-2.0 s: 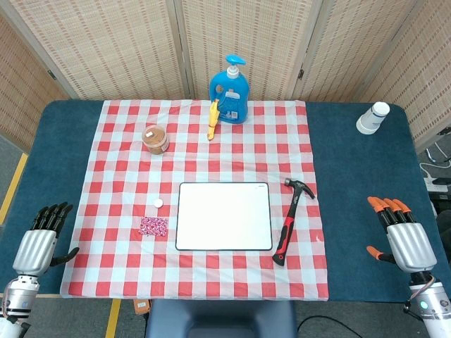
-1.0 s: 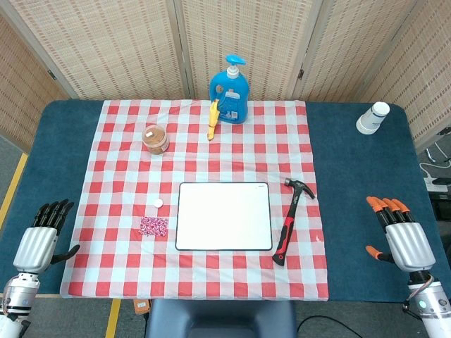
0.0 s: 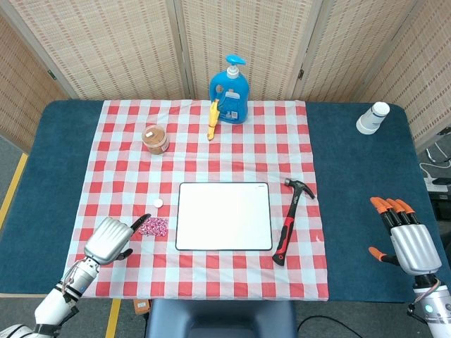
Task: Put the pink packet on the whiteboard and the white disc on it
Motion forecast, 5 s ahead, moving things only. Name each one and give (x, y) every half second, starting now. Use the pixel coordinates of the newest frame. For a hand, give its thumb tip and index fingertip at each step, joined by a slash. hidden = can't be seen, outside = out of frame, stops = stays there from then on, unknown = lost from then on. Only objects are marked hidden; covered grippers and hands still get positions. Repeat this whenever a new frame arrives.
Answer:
pink patterned packet: (153, 226) (153, 226) (153, 226) (153, 226) (153, 226) (153, 226) (153, 226) (153, 226) (153, 227) (159, 225) (187, 224)
left robot hand: (132, 251)/(149, 215) (154, 250)/(166, 218) (159, 245)/(169, 218) (158, 245)/(170, 220) (156, 245)/(170, 221) (154, 240)/(168, 216) (151, 237)/(164, 213) (148, 237)/(161, 214) (147, 237)/(158, 217) (152, 233)/(162, 214) (180, 232)/(190, 213)

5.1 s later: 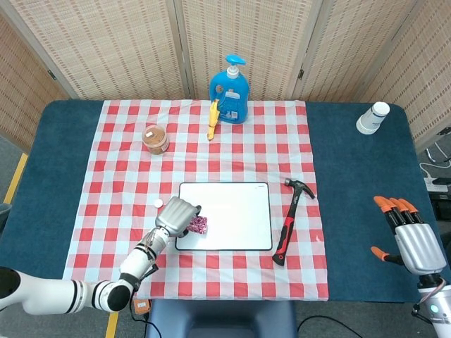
pink patterned packet: (194, 224) (215, 217) (221, 215) stops
left robot hand: (187, 232)/(197, 213) (208, 225)/(220, 205) (205, 221)/(218, 196) (166, 210)/(176, 185) (152, 213)/(159, 190) (156, 212)/(162, 191) (156, 212)/(160, 193) (158, 211)/(162, 195) (157, 209)/(162, 196) (157, 209)/(161, 196) (176, 212)/(181, 198)

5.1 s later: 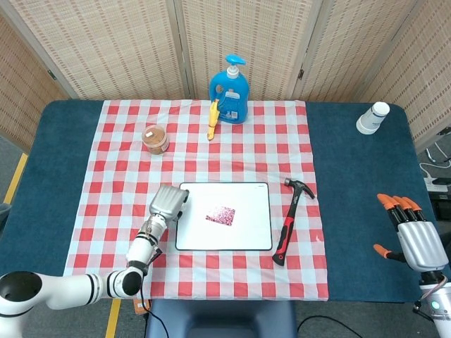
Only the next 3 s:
left robot hand: (180, 213)/(186, 199) (210, 217)/(215, 205) (222, 220)/(226, 208) (223, 220)/(228, 208) (218, 218)/(226, 199) (191, 219)/(197, 194) (136, 236)/(138, 202)
right robot hand: (375, 246)/(378, 195) (378, 245)/(383, 194) (380, 244)/(386, 193) (381, 243)/(388, 192) (381, 243)/(388, 192) (377, 247)/(381, 196) (373, 249)/(376, 199)

